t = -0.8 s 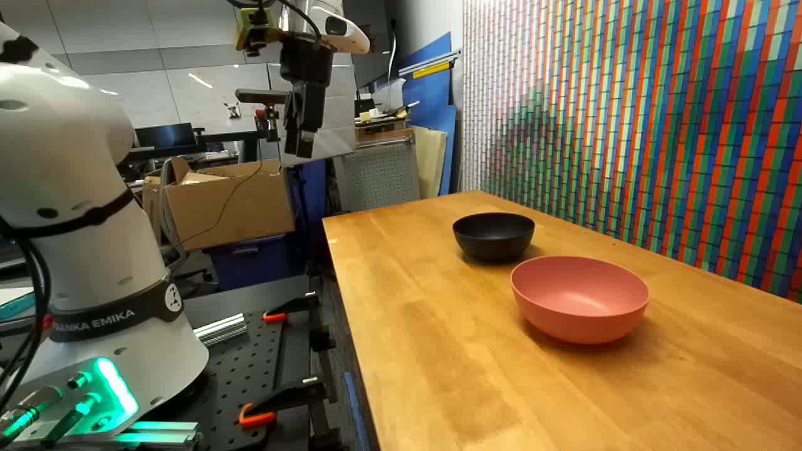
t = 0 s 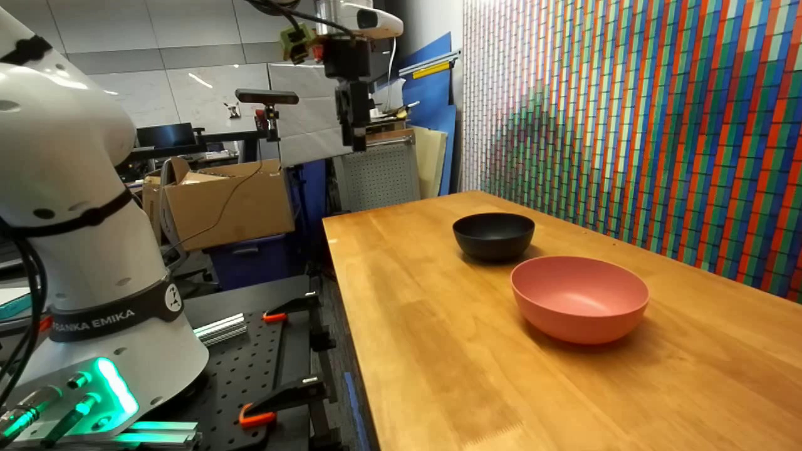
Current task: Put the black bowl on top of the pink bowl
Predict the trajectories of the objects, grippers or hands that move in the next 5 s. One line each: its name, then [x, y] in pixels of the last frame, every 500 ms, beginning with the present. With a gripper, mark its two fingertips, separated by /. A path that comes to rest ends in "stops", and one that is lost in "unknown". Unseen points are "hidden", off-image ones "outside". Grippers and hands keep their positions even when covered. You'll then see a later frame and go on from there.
black bowl: [494, 237] [494, 237] [494, 237] [491, 236] [484, 231] [492, 226] [513, 224] [544, 231] [571, 250] [583, 284] [583, 286]
gripper: [360, 151]/[349, 147] [432, 167]/[423, 157] [461, 205]/[452, 194] [475, 223]/[467, 213] [481, 225]/[478, 221] [477, 219]/[476, 219] [510, 205]/[509, 204] [555, 193]/[554, 193] [553, 231]/[552, 231] [574, 248]/[571, 243] [544, 204]/[533, 198]

